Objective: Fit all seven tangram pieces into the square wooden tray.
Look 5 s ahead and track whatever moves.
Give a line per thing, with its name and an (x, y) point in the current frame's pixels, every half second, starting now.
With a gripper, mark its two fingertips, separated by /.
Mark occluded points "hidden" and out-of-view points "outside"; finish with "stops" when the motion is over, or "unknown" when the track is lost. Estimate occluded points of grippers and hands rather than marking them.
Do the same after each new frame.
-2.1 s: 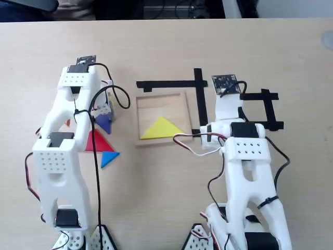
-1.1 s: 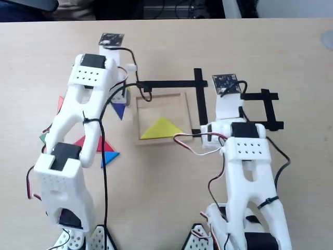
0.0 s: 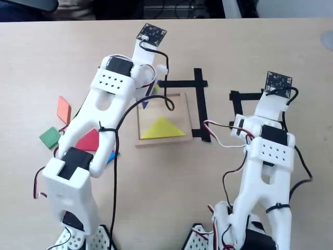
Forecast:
purple triangle: (146, 95) (165, 75) (163, 88) (170, 97) (170, 96) (172, 94) (172, 95) (167, 98) hidden hidden (175, 109)
left gripper: (142, 87)/(157, 89) (160, 71)/(173, 81) (159, 81)/(173, 92) (164, 89)/(177, 102) (165, 89)/(175, 102) (166, 86)/(177, 99) (167, 87)/(176, 100) (161, 90)/(170, 104) (160, 97)/(166, 112) (160, 105)/(163, 121) (159, 96)/(162, 113)
right gripper: (260, 121)/(266, 122) (260, 121)/(266, 122) (259, 120)/(265, 122) (257, 120)/(264, 122) (256, 121)/(262, 122) (253, 120)/(260, 122) (252, 120)/(259, 121) (252, 120)/(259, 121) (252, 120)/(259, 121) (255, 121)/(261, 122) (262, 123)/(268, 125)

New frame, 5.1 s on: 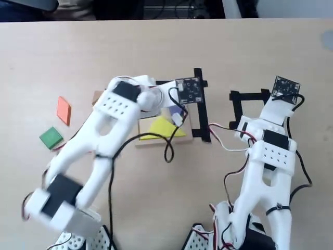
purple triangle: (175, 109) (175, 109) (175, 109) (175, 109) (175, 109) (173, 109) (168, 109) (168, 108) (168, 108) (168, 108) (174, 101)
left gripper: (158, 94)/(162, 110) (96, 92)/(107, 100) (73, 115)/(86, 119) (65, 128)/(78, 130) (65, 127)/(79, 129) (65, 127)/(79, 129) (65, 127)/(79, 129) (67, 127)/(80, 129) stops
right gripper: (264, 124)/(270, 126) (248, 115)/(254, 115) (225, 106)/(231, 106) (201, 104)/(207, 103) (185, 109)/(190, 107) (182, 110)/(187, 108) (176, 110)/(182, 108) (171, 111)/(177, 109) (165, 111)/(171, 110) (165, 111)/(171, 109) (172, 103)/(178, 101)

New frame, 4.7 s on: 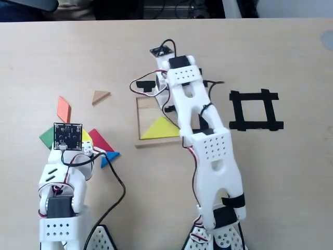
purple triangle: hidden (174, 101) (174, 101) (174, 101) (174, 101) (174, 101) (174, 101) (174, 101) (174, 101) (174, 101) (172, 111)
square wooden tray: (162, 119) (162, 119) (162, 119) (162, 119) (162, 119) (162, 119) (162, 119) (162, 119) (162, 119) (162, 119) (152, 126)
large yellow triangle: (162, 130) (162, 130) (162, 130) (162, 130) (162, 130) (162, 130) (162, 130) (162, 130) (162, 130) (162, 130) (150, 135)
right gripper: (170, 109)/(175, 107) (174, 99)/(180, 98) (180, 92)/(185, 90) (184, 92)/(189, 89) (188, 91)/(193, 89) (189, 91)/(195, 89) (189, 92)/(194, 90) (188, 91)/(193, 89) (187, 88)/(193, 87) (185, 92)/(191, 90) (180, 103)/(185, 100)

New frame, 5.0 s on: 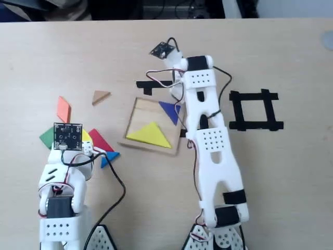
purple triangle: (172, 111) (171, 111) (171, 112) (171, 112) (168, 113) (166, 114) (165, 114) hidden hidden (165, 114) (165, 114)
large yellow triangle: (150, 135) (149, 136) (148, 136) (148, 136) (148, 139) (148, 142) stops
left gripper: (69, 127)/(82, 129) (69, 127)/(82, 129) (68, 127)/(82, 129) (66, 127)/(80, 129) (66, 127)/(80, 129) (50, 129)/(63, 129) (19, 139)/(31, 134) stops
right gripper: (180, 103)/(185, 100) (178, 101)/(183, 99) (173, 99)/(178, 98) (165, 100)/(171, 99) (159, 103)/(165, 101) (145, 108)/(151, 106) (140, 117)/(146, 115) (148, 120)/(154, 118) (146, 123)/(152, 121) (144, 126)/(150, 124) (142, 127)/(147, 125)

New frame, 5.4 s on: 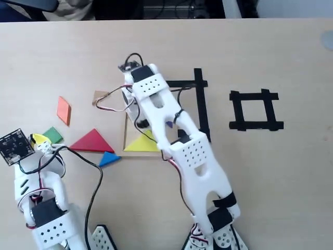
orange parallelogram: (63, 110) (63, 110) (63, 110) (63, 110) (63, 110) (64, 110) (66, 109) (70, 109) stops
left gripper: (19, 139)/(32, 134) (0, 147)/(6, 139) outside outside (30, 108)/(52, 109) (31, 106)/(51, 108) (51, 100)/(67, 103) (56, 99)/(72, 110) (60, 101)/(73, 117) (61, 103)/(75, 121) (62, 104)/(77, 124)
right gripper: (140, 126)/(146, 124) (139, 99)/(145, 97) (153, 115)/(158, 113) (176, 126)/(181, 123) (239, 114)/(245, 114) (233, 127)/(240, 127) stops

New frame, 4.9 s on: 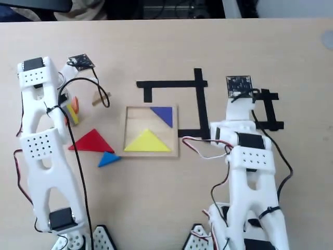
orange parallelogram: (70, 110) (70, 110) (69, 109) (68, 108) (70, 105) (77, 103) (99, 110) (138, 125) (161, 135) (163, 132) (164, 132)
left gripper: (61, 104)/(76, 124) (65, 103)/(80, 124) (65, 103)/(75, 114) (65, 103)/(75, 114) (67, 100)/(77, 110) (74, 98)/(84, 109) (95, 106)/(107, 116) (133, 119)/(145, 125) (155, 129)/(169, 132) (156, 126)/(171, 127) (157, 126)/(173, 127)
right gripper: (234, 125)/(240, 125) (234, 125)/(240, 125) (234, 125)/(240, 125) (234, 125)/(240, 125) (234, 125)/(240, 125) (234, 125)/(240, 125) (244, 129)/(250, 129) (268, 139)/(274, 141) (283, 146)/(289, 149) (277, 145)/(282, 147) (275, 144)/(280, 147)

